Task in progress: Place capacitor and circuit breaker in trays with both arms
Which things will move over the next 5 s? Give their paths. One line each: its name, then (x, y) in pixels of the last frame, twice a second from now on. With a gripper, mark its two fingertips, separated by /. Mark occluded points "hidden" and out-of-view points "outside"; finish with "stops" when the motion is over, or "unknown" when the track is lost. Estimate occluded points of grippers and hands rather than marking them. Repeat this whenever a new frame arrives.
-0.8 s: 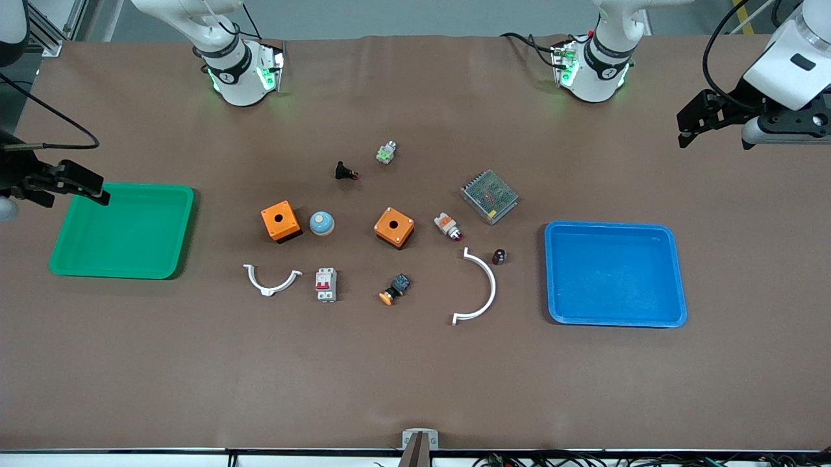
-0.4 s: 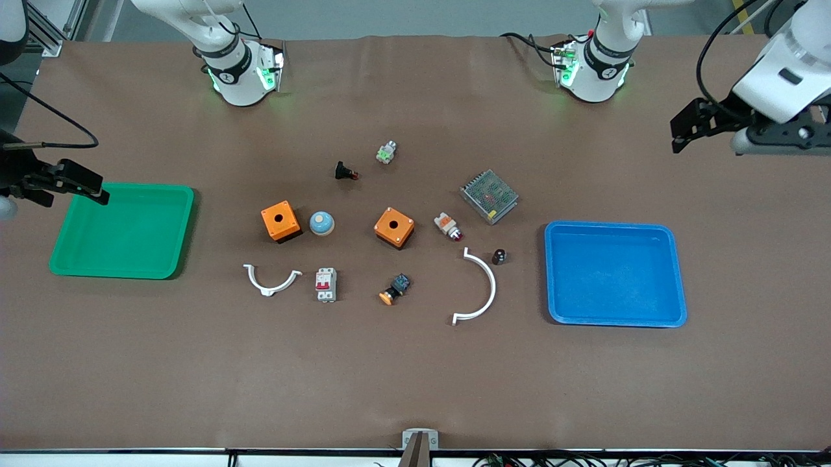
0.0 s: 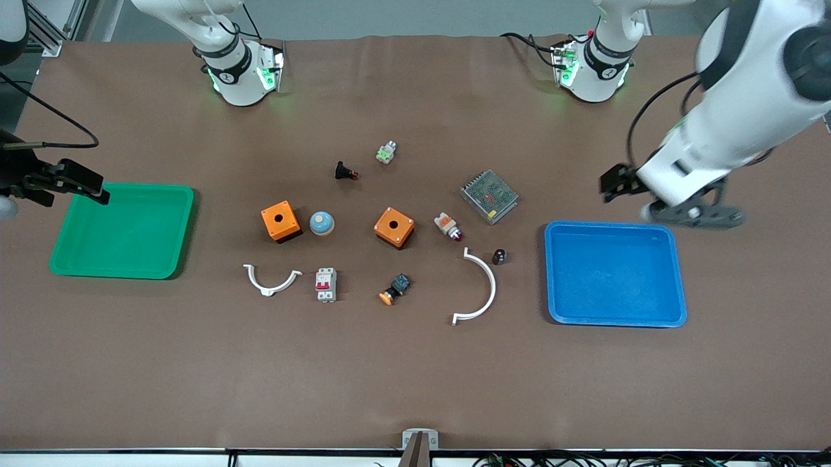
small black capacitor: (499, 257) (499, 257) hidden hidden hidden hidden hidden hidden hidden (623, 272) (624, 271)
white and red circuit breaker: (326, 284) (326, 284) (326, 284) (326, 284) (326, 284) (326, 284) (326, 284) (285, 274) (226, 258) (167, 243) (136, 235)
robot's left gripper: (607, 199)/(657, 203) (516, 248)/(557, 242) (483, 270)/(511, 260) (482, 268)/(506, 259) (489, 260)/(511, 252) (490, 258)/(510, 251) (493, 257)/(507, 252) (493, 260)/(505, 256) (546, 275)/(559, 270) (614, 277)/(626, 272) (620, 272)/(632, 267)
robot's right gripper: (55, 202)/(106, 200) (52, 206)/(102, 204) (133, 262)/(177, 258) (231, 288)/(270, 281) (293, 286)/(330, 279) (299, 288)/(334, 281) (309, 288)/(339, 282) (317, 293)/(331, 290) (240, 267)/(257, 266) (157, 245)/(173, 244) (129, 240)/(143, 238)

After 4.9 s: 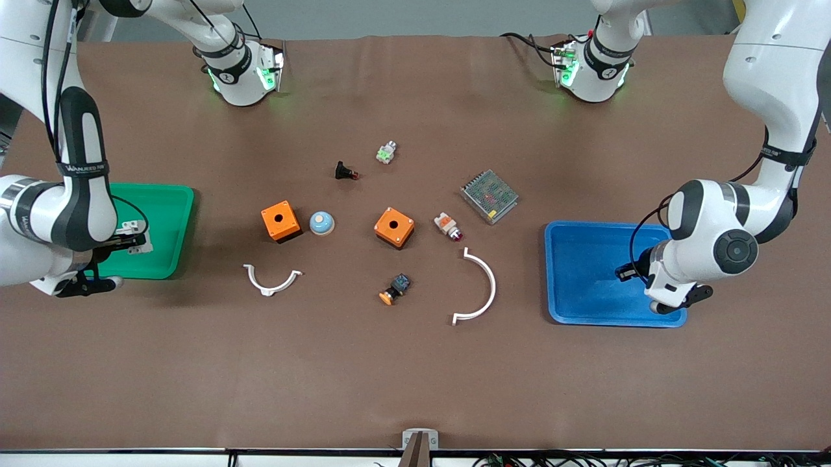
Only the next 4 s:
robot's left gripper: (621, 272)/(632, 268) (615, 279)/(643, 270) (661, 288)/(702, 278) (696, 248)/(748, 237) (708, 198)/(765, 191) (695, 162)/(751, 157) (687, 149)/(742, 145) (687, 149)/(742, 146) (683, 157)/(738, 155)
robot's right gripper: (128, 240)/(143, 238) (132, 234)/(147, 232) (131, 232)/(145, 230) (133, 230)/(147, 228) (115, 235)/(149, 229) (87, 242)/(128, 234) (96, 241)/(146, 232) (67, 231)/(120, 224) (52, 199)/(104, 199)

